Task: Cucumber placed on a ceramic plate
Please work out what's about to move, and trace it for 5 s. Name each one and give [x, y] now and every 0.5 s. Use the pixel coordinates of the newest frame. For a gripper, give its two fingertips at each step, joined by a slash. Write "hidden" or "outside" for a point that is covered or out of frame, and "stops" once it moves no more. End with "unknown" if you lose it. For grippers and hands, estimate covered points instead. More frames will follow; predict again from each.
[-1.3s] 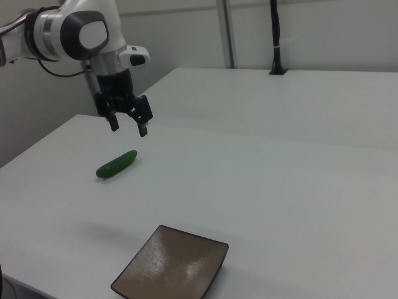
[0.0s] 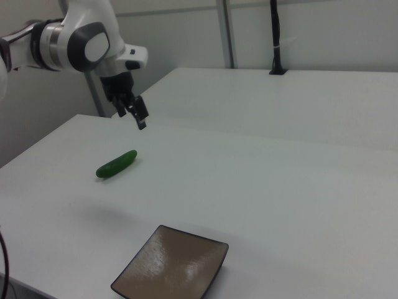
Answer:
green cucumber: [117, 164] [117, 164] [117, 164] [117, 164] [118, 163] [123, 156] [130, 157] [136, 158] [144, 184] [153, 218] [160, 246]
gripper: [143, 128]/[125, 117] [121, 132]/[107, 120] [118, 153]/[104, 145] [123, 167]/[109, 160] [123, 171]/[116, 168] [132, 159]/[126, 156] [137, 158]/[130, 156] [144, 164]/[135, 164] [153, 183]/[141, 182] [169, 226]/[157, 223] [174, 256]/[157, 251]

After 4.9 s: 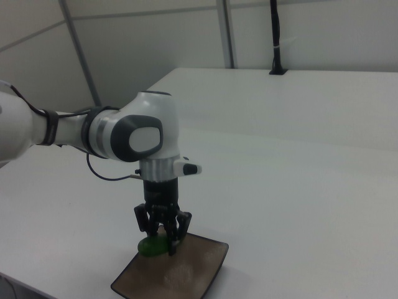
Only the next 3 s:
green cucumber: [159, 242] [163, 258] [166, 268] [167, 268] [169, 269] [171, 269] [173, 270]
gripper: [172, 252]/[158, 249] [182, 253]/[151, 245] [182, 197]/[154, 186] [154, 135]/[128, 127] [167, 137]/[144, 133] [162, 135]/[139, 131] [159, 135]/[136, 128]

